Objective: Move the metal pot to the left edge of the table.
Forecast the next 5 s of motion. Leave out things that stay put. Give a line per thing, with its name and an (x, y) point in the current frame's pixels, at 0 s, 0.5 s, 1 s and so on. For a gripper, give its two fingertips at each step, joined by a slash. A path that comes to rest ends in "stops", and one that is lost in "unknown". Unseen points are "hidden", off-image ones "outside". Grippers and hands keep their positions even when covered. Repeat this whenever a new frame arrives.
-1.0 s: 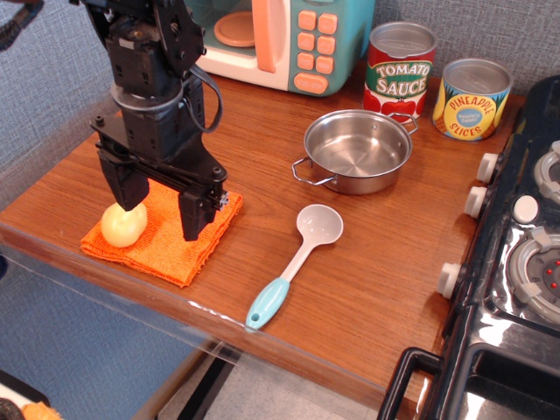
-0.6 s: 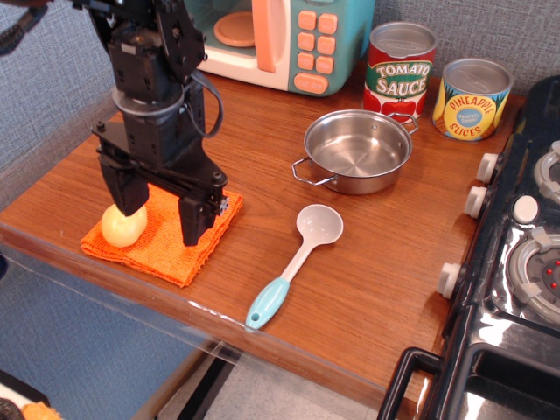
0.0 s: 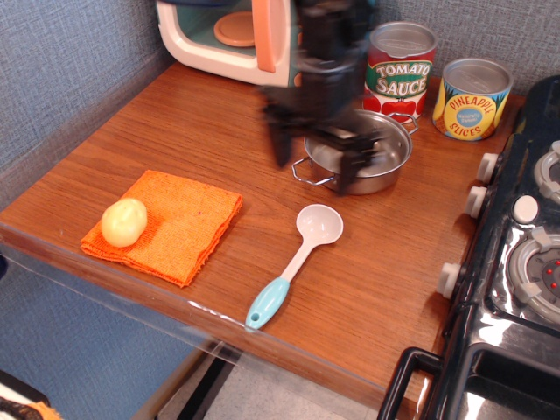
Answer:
metal pot: (358, 151) (358, 151) (358, 151) (346, 152) (333, 152) (274, 80) (175, 40) (123, 73) (129, 106) (144, 113) (142, 117)
black robot gripper: (282, 165)/(342, 192) (359, 157)/(412, 181) (352, 172)/(396, 195) (355, 177)/(383, 194) (358, 181)/(370, 193) (313, 99)/(323, 108) (220, 53)/(230, 61) (163, 87)/(172, 95) (160, 122)/(168, 129) (161, 104)/(187, 114) (136, 65)/(190, 81)

